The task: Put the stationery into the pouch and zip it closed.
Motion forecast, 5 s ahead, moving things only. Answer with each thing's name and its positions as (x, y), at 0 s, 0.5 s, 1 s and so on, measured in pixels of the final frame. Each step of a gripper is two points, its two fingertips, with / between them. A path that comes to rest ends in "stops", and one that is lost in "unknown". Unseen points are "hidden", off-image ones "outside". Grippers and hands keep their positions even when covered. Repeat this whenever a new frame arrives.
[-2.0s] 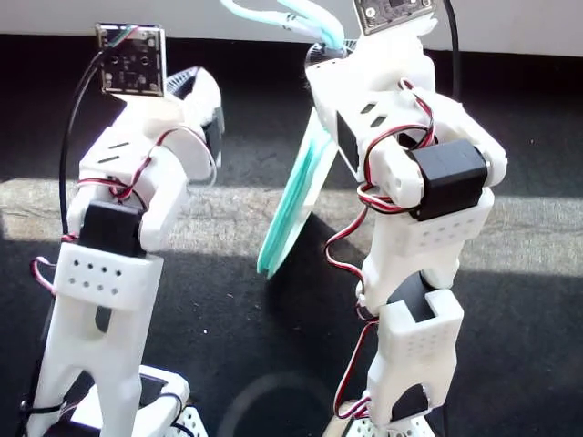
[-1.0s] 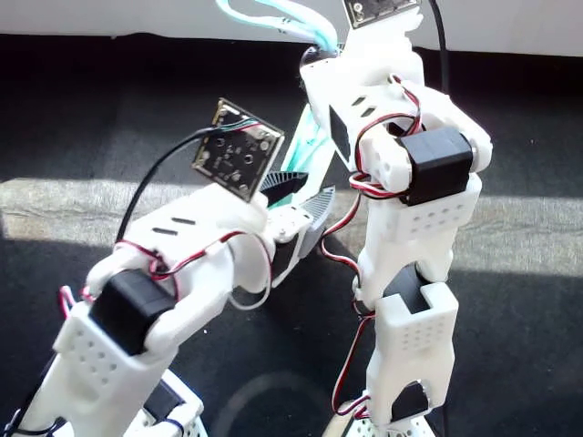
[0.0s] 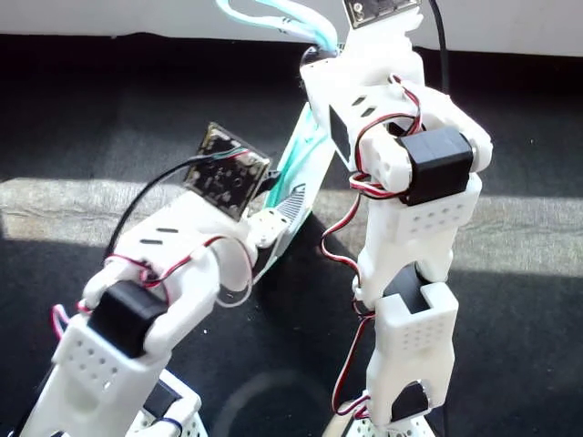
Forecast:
translucent zip pouch with teal trim: (293, 188) (290, 180) (291, 185) (291, 184) (290, 181) (289, 178) (285, 176) (277, 176) (269, 175) (262, 177) (258, 179)
left gripper: (281, 173)/(304, 185) (265, 157)/(294, 167) (251, 146)/(294, 165) (266, 152)/(305, 172) (276, 149)/(303, 162) (286, 145)/(300, 152) (287, 143)/(293, 146) (274, 143)/(280, 145) (261, 143)/(267, 145) (255, 141)/(260, 143) (253, 139)/(258, 142)
right gripper: (322, 52)/(334, 49) (322, 52)/(334, 49) (322, 52)/(334, 49) (323, 52)/(335, 49) (327, 52)/(339, 48) (331, 52)/(342, 48) (334, 52)/(345, 47) (334, 53)/(346, 46) (335, 53)/(347, 46) (307, 90)/(319, 83) (279, 127)/(289, 122)

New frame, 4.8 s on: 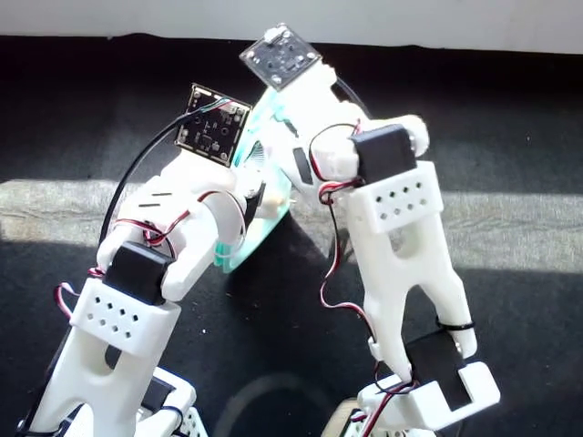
left gripper: (253, 138)/(259, 141) (251, 141)/(257, 143) (250, 143)/(255, 145) (248, 145)/(253, 147) (246, 145)/(252, 148) (245, 146)/(250, 149) (247, 148)/(252, 151) (254, 152)/(260, 155) (238, 155)/(244, 158) (233, 159)/(239, 161) (242, 162)/(247, 165)
right gripper: (280, 127)/(290, 121) (277, 129)/(287, 123) (274, 131)/(284, 125) (271, 133)/(281, 127) (271, 134)/(281, 128) (271, 136)/(281, 129) (279, 127)/(288, 121) (299, 103)/(306, 97) (343, 99)/(353, 93) (353, 74)/(363, 68) (335, 68)/(349, 61)

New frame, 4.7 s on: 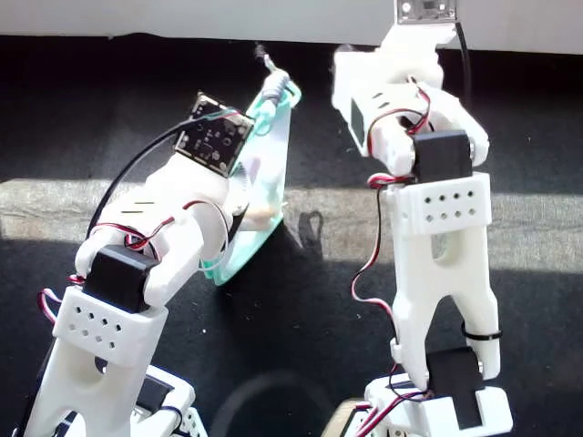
left gripper: (236, 159)/(241, 162) (246, 164)/(252, 167) (256, 169)/(262, 172) (264, 173)/(270, 177) (263, 173)/(268, 176) (254, 171)/(260, 174) (246, 169)/(251, 172) (252, 169)/(258, 172) (259, 169)/(264, 173) (260, 167)/(265, 171) (256, 164)/(262, 168)
right gripper: (338, 55)/(349, 48) (333, 77)/(350, 70) (329, 99)/(351, 92) (321, 124)/(347, 116) (300, 154)/(325, 142) (277, 153)/(298, 142) (255, 152)/(271, 142) (274, 138)/(287, 129) (292, 123)/(303, 115) (299, 111)/(307, 104) (298, 99)/(305, 93)

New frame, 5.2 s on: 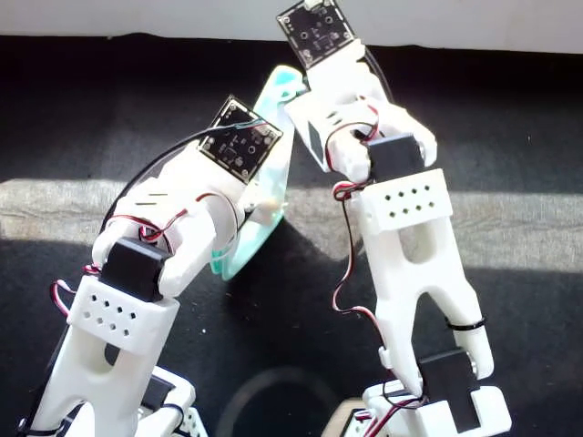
translucent zip pouch with teal trim: (257, 174) (256, 172) (254, 171) (254, 170) (253, 171) (248, 178) (231, 192) (228, 193) (224, 194) (228, 189) (243, 182)
left gripper: (255, 163)/(261, 167) (251, 165)/(257, 168) (248, 166)/(253, 169) (245, 166)/(251, 169) (242, 172)/(247, 174) (235, 186)/(241, 189) (219, 207)/(225, 211) (207, 196)/(216, 199) (194, 184)/(208, 187) (213, 164)/(220, 167) (234, 158)/(241, 161)
right gripper: (297, 95)/(304, 89) (294, 87)/(302, 81) (292, 79)/(299, 74) (292, 74)/(299, 69) (291, 74)/(299, 69) (291, 81)/(300, 75) (281, 86)/(289, 80) (267, 88)/(275, 81) (253, 89)/(261, 83) (280, 90)/(288, 84) (314, 119)/(323, 113)

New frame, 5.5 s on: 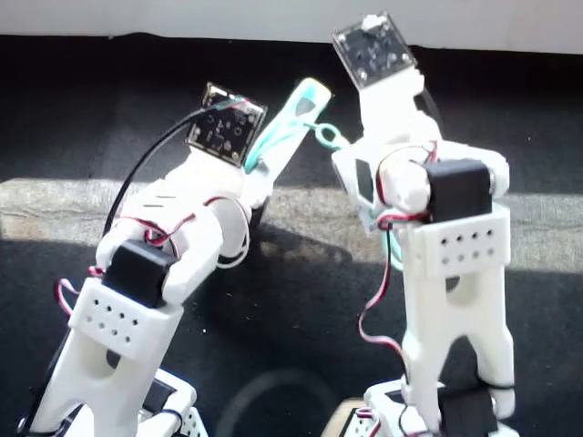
translucent zip pouch with teal trim: (259, 174) (261, 181) (272, 188) (260, 187) (259, 188) (259, 190) (257, 189) (256, 187) (252, 188) (252, 204) (244, 201)
left gripper: (252, 155)/(260, 158) (242, 171)/(259, 177) (284, 181)/(299, 191) (256, 176)/(277, 189) (252, 171)/(278, 187) (259, 167)/(288, 184) (264, 164)/(285, 176) (262, 161)/(270, 165) (257, 161)/(264, 165) (254, 192)/(261, 196) (240, 194)/(247, 198)
right gripper: (346, 153)/(354, 147) (339, 186)/(348, 180) (333, 196)/(342, 191) (316, 189)/(325, 183) (312, 187)/(321, 180) (312, 187)/(321, 180) (312, 187)/(321, 180) (313, 184)/(322, 178) (318, 178)/(327, 172) (331, 141)/(339, 134) (312, 136)/(319, 129)

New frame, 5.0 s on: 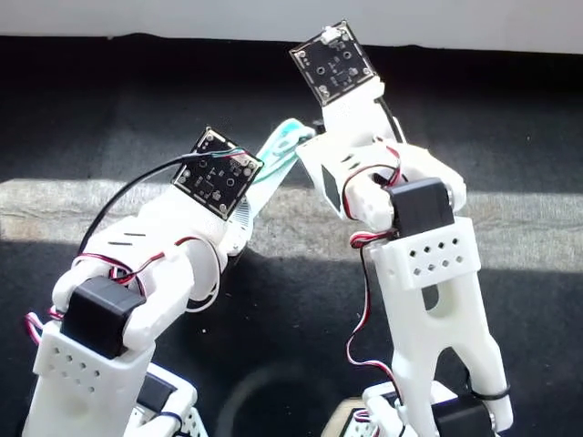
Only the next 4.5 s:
left gripper: (240, 194)/(247, 198) (243, 192)/(249, 196) (244, 192)/(250, 196) (244, 192)/(250, 196) (240, 194)/(246, 197) (229, 199)/(236, 203) (224, 203)/(236, 208) (229, 198)/(256, 211) (234, 193)/(276, 213) (236, 173)/(277, 196)
right gripper: (312, 136)/(319, 129) (319, 136)/(326, 129) (328, 132)/(335, 125) (331, 127)/(338, 121) (330, 130)/(337, 124) (323, 140)/(330, 135) (307, 146)/(315, 140) (295, 151)/(303, 144) (282, 155)/(290, 148) (282, 156)/(289, 149)

